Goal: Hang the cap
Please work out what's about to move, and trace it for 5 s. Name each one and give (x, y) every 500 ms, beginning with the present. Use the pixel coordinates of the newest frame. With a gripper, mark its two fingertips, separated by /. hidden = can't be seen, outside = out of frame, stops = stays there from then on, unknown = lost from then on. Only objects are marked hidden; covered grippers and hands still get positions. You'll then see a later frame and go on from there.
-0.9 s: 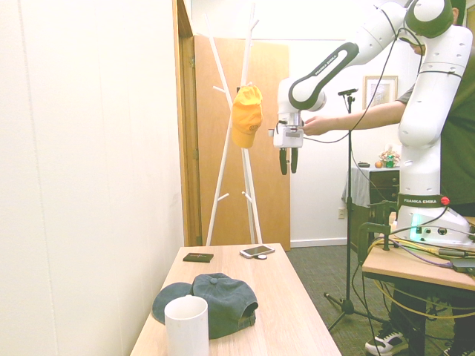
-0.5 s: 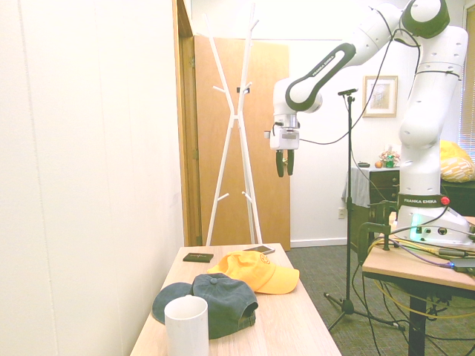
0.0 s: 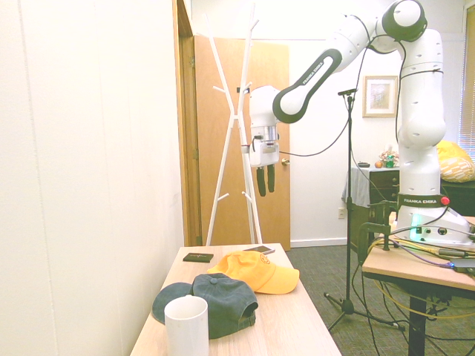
yellow cap: (253, 272) (253, 272) (253, 272) (253, 272) (253, 272) (254, 272) (253, 270) (236, 259) (222, 228) (239, 184) (252, 143)
robot gripper: (263, 196)/(272, 192) (250, 221)/(258, 214) (237, 246)/(245, 237) (231, 257)/(238, 248) (230, 258)/(235, 251) (228, 259)/(231, 255) (226, 256)/(228, 253) (218, 234)/(220, 231) (223, 197)/(225, 195) (238, 157)/(240, 155) (250, 119)/(252, 117)

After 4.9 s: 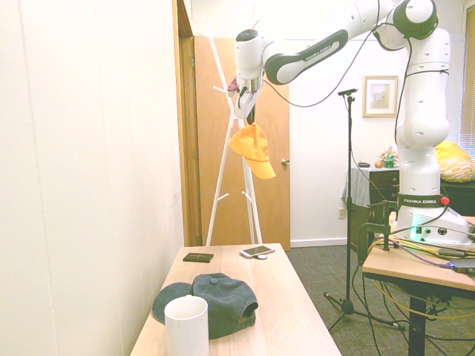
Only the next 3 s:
yellow cap: (252, 149) (252, 119) (252, 88) (253, 78) (252, 91) (251, 100) (250, 106)
robot gripper: (250, 125)/(252, 123) (250, 96)/(252, 94) (250, 67)/(252, 66) (252, 57)/(254, 55) (251, 68)/(253, 67) (250, 73)/(253, 71) (250, 74)/(253, 72)

